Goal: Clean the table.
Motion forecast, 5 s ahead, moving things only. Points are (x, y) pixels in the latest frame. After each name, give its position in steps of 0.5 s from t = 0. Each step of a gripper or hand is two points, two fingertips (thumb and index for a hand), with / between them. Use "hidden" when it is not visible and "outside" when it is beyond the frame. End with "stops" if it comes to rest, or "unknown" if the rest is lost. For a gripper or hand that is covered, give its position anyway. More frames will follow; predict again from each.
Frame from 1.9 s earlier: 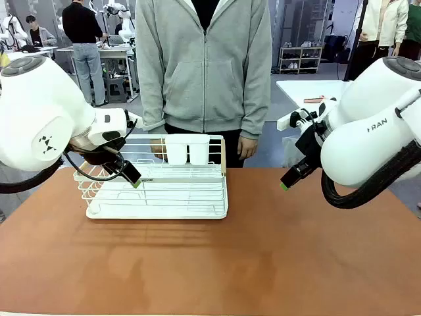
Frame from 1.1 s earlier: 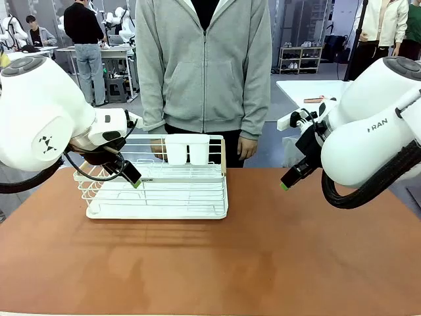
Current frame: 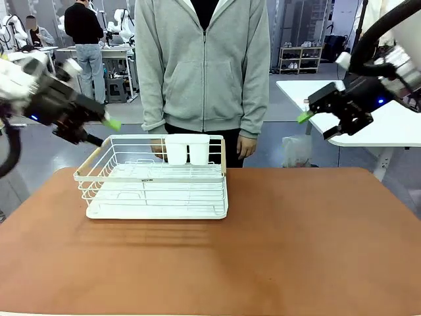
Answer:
hand on the left: (166, 153)/(165, 160) (167, 153)/(166, 159) (167, 152)/(166, 159) (168, 151)/(166, 159) (167, 153)/(166, 160) (165, 155)/(164, 162) (162, 156)/(161, 163) (156, 158)/(154, 164) (176, 155)/(172, 164) (233, 149)/(228, 157) (254, 146)/(249, 154)
hand on the right: (238, 153)/(239, 159) (238, 152)/(239, 158) (239, 152)/(240, 158) (239, 152)/(240, 158) (238, 150)/(240, 156) (236, 146)/(237, 152) (232, 146)/(233, 151) (230, 142)/(233, 148) (248, 129)/(250, 135) (294, 101)/(300, 102) (309, 98)/(315, 99)
robot's left gripper: (117, 127)/(103, 143) (44, 99)/(46, 133) (6, 104)/(8, 140) outside outside outside outside stops
robot's right gripper: (323, 137)/(300, 119) (356, 122)/(349, 89) (390, 147)/(391, 112) (394, 149)/(395, 115) (396, 147)/(397, 113) outside outside stops

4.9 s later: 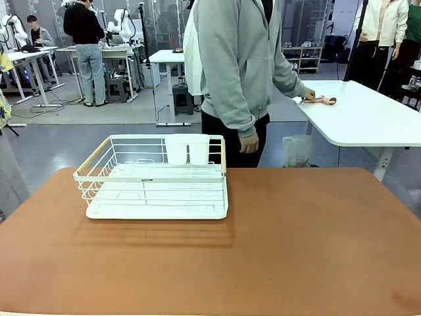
pink lint roller: (320, 101) (327, 96) (295, 95) (238, 100) (192, 104) (172, 102) (103, 107) (106, 113) (104, 114) (95, 116) (84, 118)
hand on the left: (257, 145)/(252, 153) (241, 149)/(236, 157) (242, 119)/(238, 126) (221, 102)/(220, 108) (194, 95)/(196, 104) (169, 95)/(166, 105) (104, 104)/(89, 107) (107, 110)/(93, 112) (106, 112)/(91, 113) (97, 113)/(82, 114) (87, 115)/(72, 115)
hand on the right: (307, 98)/(314, 99) (314, 95)/(319, 97) (290, 89)/(296, 94) (243, 88)/(245, 93) (211, 89)/(208, 95) (230, 100)/(226, 109) (269, 156)/(269, 163) (273, 160)/(273, 166) (272, 160)/(272, 167) (266, 160)/(266, 166) (256, 159)/(256, 165)
robot's left gripper: outside outside outside outside outside outside outside outside outside (14, 104)/(0, 139) (50, 94)/(33, 125)

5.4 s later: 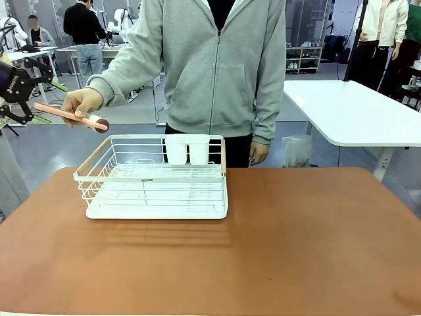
white wire dish rack: (154, 178) (154, 178) (154, 178) (154, 178) (154, 178) (154, 178) (154, 178) (154, 178) (157, 171) (185, 153) (193, 137)
pink lint roller: (76, 118) (77, 120) (77, 117) (77, 114) (78, 113) (79, 112) (79, 112) (79, 112) (79, 112) (79, 112) (73, 109)
hand on the left: (79, 115)/(65, 117) (79, 117)/(65, 118) (79, 114)/(66, 117) (81, 114)/(70, 120) (85, 116)/(74, 127) (90, 124)/(80, 136) (101, 153)/(93, 158) (109, 158)/(97, 171) (118, 154)/(104, 165) (145, 136)/(132, 149) (149, 124)/(138, 136)
hand on the right: (251, 159)/(251, 165) (249, 159)/(249, 165) (248, 159)/(248, 166) (247, 159)/(247, 166) (246, 160)/(246, 166) (244, 160)/(244, 167) (236, 161)/(236, 167) (227, 159)/(232, 174) (228, 152)/(230, 169) (244, 137)/(251, 155) (248, 118)/(256, 135)
robot's left gripper: (66, 92)/(51, 121) (70, 93)/(58, 123) (70, 97)/(64, 113) (68, 106)/(68, 107) (69, 103)/(67, 110) stops

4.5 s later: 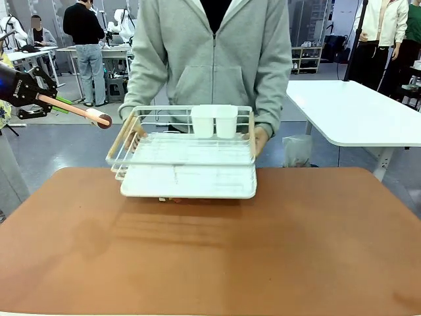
white wire dish rack: (185, 153) (193, 137) (201, 120) (206, 107) (200, 105) (198, 103) (205, 104) stops
pink lint roller: (79, 112) (73, 109) (67, 106) (64, 107) (74, 121) (81, 134) (92, 152) (101, 172) (106, 188) (109, 192) (117, 194)
hand on the left: (145, 136)/(132, 149) (149, 124)/(138, 136) (153, 112)/(143, 122) (156, 102)/(147, 111) (155, 102)/(147, 110) (157, 101)/(149, 109) (163, 104)/(154, 111) stops
hand on the right: (244, 137)/(251, 155) (248, 118)/(256, 135) (253, 98)/(260, 115) (255, 83)/(262, 99) (250, 84)/(256, 103) (248, 84)/(252, 105) (254, 83)/(259, 102) (256, 84)/(261, 102) (254, 84)/(259, 102) stops
robot's left gripper: (70, 104)/(67, 111) (70, 104)/(67, 111) (68, 102)/(65, 109) (58, 97)/(53, 100) (73, 120)/(69, 122) (75, 120)/(71, 122) (83, 140)/(79, 144) (92, 158)/(88, 162) (98, 177)/(94, 181) (99, 183)/(95, 186) (105, 183)/(101, 186)

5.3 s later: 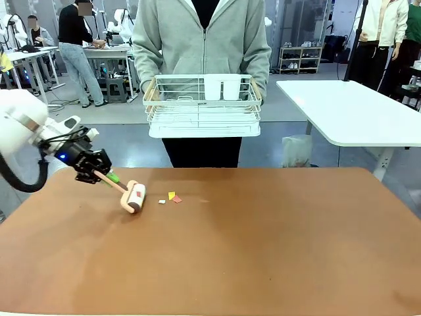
white wire dish rack: (203, 106) (203, 107) (203, 108) (203, 107) (205, 105) (205, 105) (205, 106) (205, 106) (209, 108) (210, 119) (204, 136)
pink lint roller: (126, 194) (176, 194) (196, 193) (193, 169) (180, 134) (79, 130) (70, 130) (62, 129) stops
red paper scrap: (177, 199) hidden (210, 193) (209, 169) (197, 135) (95, 142) (86, 141) (76, 140) stops
hand on the left: (161, 105)/(153, 113) (161, 104)/(153, 113) (161, 104)/(153, 113) (162, 103)/(153, 113) (162, 102)/(154, 111) (163, 101)/(155, 111) (163, 101)/(155, 111) (163, 101)/(155, 111) (165, 103)/(158, 112) (166, 112)/(158, 122) (155, 127)/(146, 136)
hand on the right: (252, 86)/(257, 103) (252, 86)/(257, 104) (252, 86)/(257, 104) (252, 86)/(257, 104) (253, 86)/(256, 105) (253, 86)/(257, 105) (254, 86)/(258, 105) (254, 86)/(258, 105) (258, 89)/(262, 107) (263, 103)/(265, 119) (260, 120)/(263, 134)
robot's left gripper: (119, 182)/(115, 186) (169, 183)/(165, 186) (188, 182)/(184, 186) (186, 157)/(182, 162) (171, 121)/(167, 126) (82, 118)/(76, 119) (58, 115)/(52, 115) stops

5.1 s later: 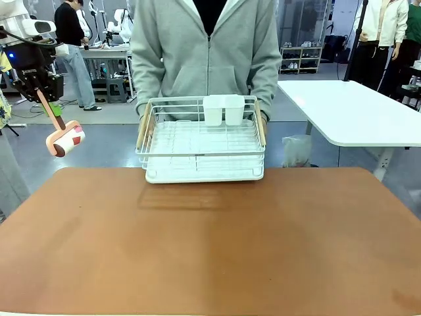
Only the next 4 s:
white wire dish rack: (203, 140) (197, 168) (201, 183) stops
pink lint roller: (62, 129) (62, 129) (62, 129) (62, 129) (62, 129) (62, 129) (52, 131) (69, 132) (80, 136)
red paper scrap: (76, 140) (76, 140) (76, 140) (76, 140) (76, 140) (76, 140) (62, 142) (69, 143) (81, 147)
hand on the left: (153, 130)/(144, 138) (142, 154)/(133, 164) (140, 165)/(129, 178) (147, 158)/(139, 170) (162, 149)/(159, 156) (169, 152)/(164, 158) (150, 150)/(145, 158) (162, 152)/(159, 159) (173, 153)/(169, 160)
hand on the right: (260, 123)/(262, 137) (261, 143)/(264, 158) (267, 154)/(274, 171) (266, 154)/(271, 167) (256, 149)/(257, 157) (243, 151)/(244, 159) (230, 149)/(231, 157) (232, 149)/(233, 157) (244, 152)/(244, 159)
robot's left gripper: (58, 115)/(52, 115) (58, 115)/(52, 115) (58, 115)/(52, 115) (58, 115)/(52, 115) (58, 115)/(52, 115) (58, 115)/(52, 116) (47, 117)/(39, 118) (66, 121)/(61, 123) (79, 126)/(75, 128)

